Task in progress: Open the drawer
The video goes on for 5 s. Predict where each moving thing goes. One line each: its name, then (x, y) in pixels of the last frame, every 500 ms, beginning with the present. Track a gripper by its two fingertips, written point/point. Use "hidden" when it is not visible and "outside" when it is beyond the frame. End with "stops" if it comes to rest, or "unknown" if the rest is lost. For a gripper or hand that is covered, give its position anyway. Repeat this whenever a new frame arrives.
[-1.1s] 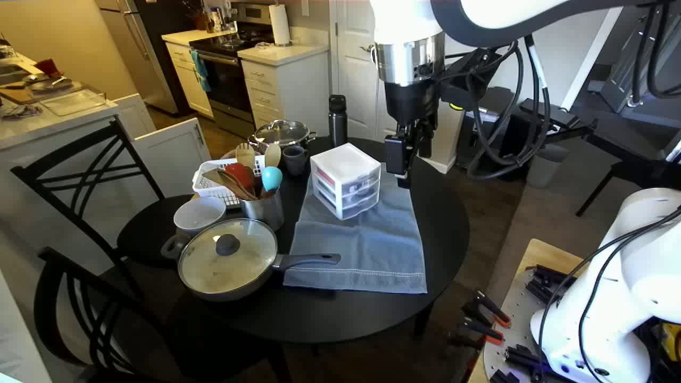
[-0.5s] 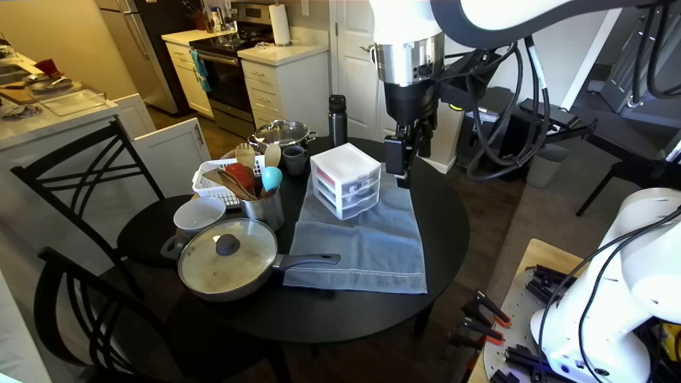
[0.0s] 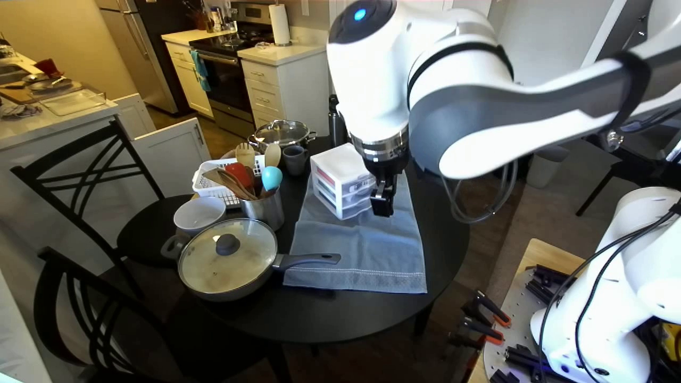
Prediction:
gripper: (397, 172)/(388, 209) (377, 169)/(379, 205) (362, 163)/(368, 195) (360, 164)/(367, 197) (353, 166)/(357, 200) (346, 180)/(352, 210) (349, 177)/(356, 201) (361, 178)/(364, 201) (376, 170)/(377, 192) (364, 168)/(366, 190) (361, 169)/(363, 185)

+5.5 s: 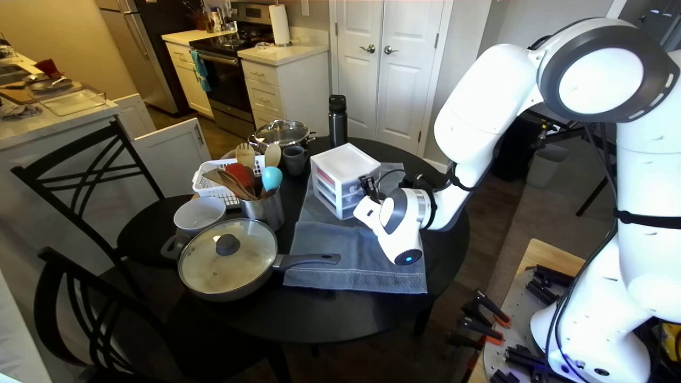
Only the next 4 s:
clear plastic drawer: (346, 172) (346, 173) (345, 177) (345, 182) (346, 187) (347, 192) (350, 203) stops
gripper: (361, 177)/(362, 182) (361, 178)/(361, 180) (355, 185)/(356, 188) (353, 190)/(354, 193) (352, 198)/(354, 201) (356, 207)/(358, 210) (360, 219)/(362, 223) (368, 238)/(370, 241) (368, 244)/(381, 257)

